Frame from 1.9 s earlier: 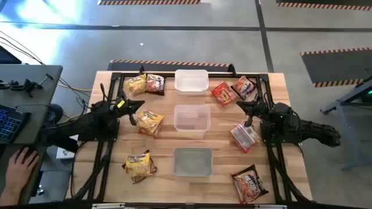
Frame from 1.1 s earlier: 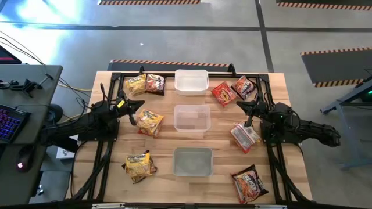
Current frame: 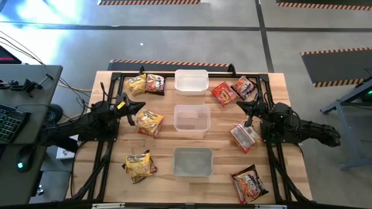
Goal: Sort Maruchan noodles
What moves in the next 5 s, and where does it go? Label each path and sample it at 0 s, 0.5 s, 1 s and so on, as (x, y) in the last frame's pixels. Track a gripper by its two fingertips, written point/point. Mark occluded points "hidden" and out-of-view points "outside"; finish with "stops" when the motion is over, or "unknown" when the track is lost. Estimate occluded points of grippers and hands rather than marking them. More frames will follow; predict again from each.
dark brown noodle packet: (155, 84) (155, 84) (155, 84) (155, 84) (155, 84) (156, 85) (156, 88) (158, 94) (159, 103) (160, 108) (160, 109)
robot's left gripper: (146, 104)/(146, 104) (149, 109)/(149, 109) (157, 117)/(158, 118) (155, 96)/(157, 99) (145, 87)/(149, 92) (146, 90)/(148, 93) (149, 90)/(149, 90) (152, 92)/(152, 92) (154, 100)/(154, 100) stops

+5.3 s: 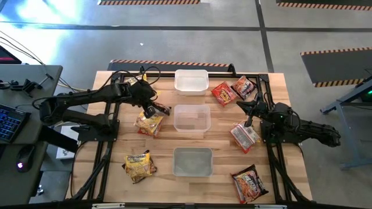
dark brown noodle packet: (160, 109) (161, 107) (165, 99) (173, 91) (178, 87) (179, 87) (179, 88) (179, 86) (180, 83) (184, 72) (187, 75)
robot's left gripper: (154, 103)/(154, 103) (155, 102)/(155, 102) (161, 93)/(161, 93) (169, 85)/(169, 85) (173, 81)/(173, 81) (174, 81)/(174, 81) (174, 80)/(174, 80) (175, 81)/(175, 81) (168, 78)/(168, 81) (162, 88)/(163, 90) (161, 92)/(161, 92)
robot's right gripper: (236, 102)/(236, 102) (237, 101)/(237, 101) (233, 98)/(233, 98) (217, 101)/(219, 96) (192, 100)/(195, 90) (183, 93)/(185, 84) (181, 97)/(181, 87) (178, 93)/(179, 86) (180, 91)/(180, 87) (185, 75)/(187, 72) (188, 76)/(191, 76)

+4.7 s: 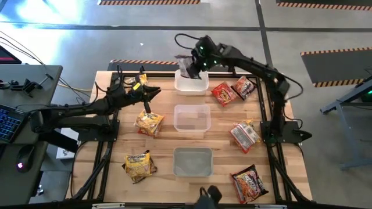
dark brown noodle packet: (187, 66) (187, 81) (187, 80) (187, 80) (183, 80) stops
robot's right gripper: (189, 71)/(192, 69) (187, 82)/(190, 82) (188, 79)/(191, 79) (186, 80)/(191, 80) (187, 87)/(193, 86) (180, 81)/(185, 78) (181, 82)/(184, 81) (183, 81)/(183, 81) (183, 78)/(183, 78) (181, 80)/(187, 77) (180, 83)/(184, 81)

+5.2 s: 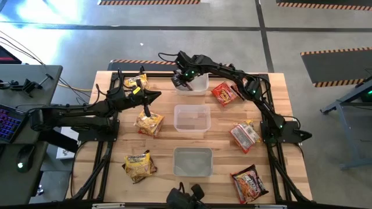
dark brown noodle packet: (183, 81) (182, 80) (181, 80) (181, 80) (180, 80) (177, 80) (175, 80) (173, 80) stops
white plastic container: (191, 82) (191, 82) (191, 82) (191, 82) (190, 82) (188, 82) (186, 82) (184, 82) stops
robot's right gripper: (181, 82)/(183, 81) (181, 77)/(181, 77) (181, 79)/(181, 79) (177, 80)/(185, 77) (179, 83)/(184, 81) (181, 79)/(181, 79) (176, 76)/(176, 76) (168, 79)/(174, 79) (183, 79)/(184, 79) (173, 84)/(173, 84) (176, 72)/(176, 72)

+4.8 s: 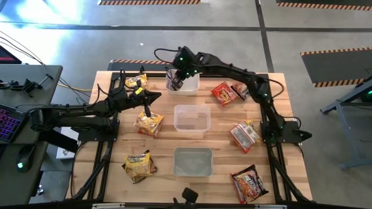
robot's left gripper: (162, 94)/(162, 94) (162, 95)/(163, 96) (167, 98)/(167, 98) (167, 98)/(167, 99) (167, 99)/(167, 99) (167, 99)/(167, 100) (167, 100)/(167, 100) (166, 100)/(166, 100) (166, 100)/(166, 100) (168, 103)/(168, 103) (170, 104)/(170, 104)
robot's right gripper: (177, 75)/(177, 75) (190, 74)/(190, 74) (194, 74)/(194, 74) (196, 77)/(196, 77) (197, 76)/(197, 76) (199, 77)/(199, 77) (201, 77)/(201, 77) (203, 72)/(203, 72) (222, 87)/(222, 87) (222, 106)/(227, 101) (218, 102)/(223, 96)

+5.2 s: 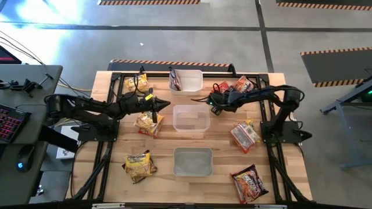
red noodle packet: (224, 93) (223, 95) (219, 100) (216, 108) (216, 109) (216, 109) (215, 108) stops
robot's left gripper: (171, 104)/(171, 104) (174, 111)/(174, 111) (176, 111)/(177, 113) (180, 109)/(180, 113) (179, 108)/(179, 110) (179, 108)/(179, 110) (179, 108)/(179, 110) (179, 108)/(179, 110) (181, 107)/(181, 108) (190, 108)/(189, 113) (204, 105)/(203, 111)
robot's right gripper: (220, 101)/(225, 95) (224, 101)/(224, 101) (220, 104)/(220, 104) (220, 112)/(221, 110) (219, 124)/(220, 115) (219, 121)/(218, 113) (216, 122)/(215, 115) (214, 119)/(214, 118) (217, 113)/(217, 113) stops

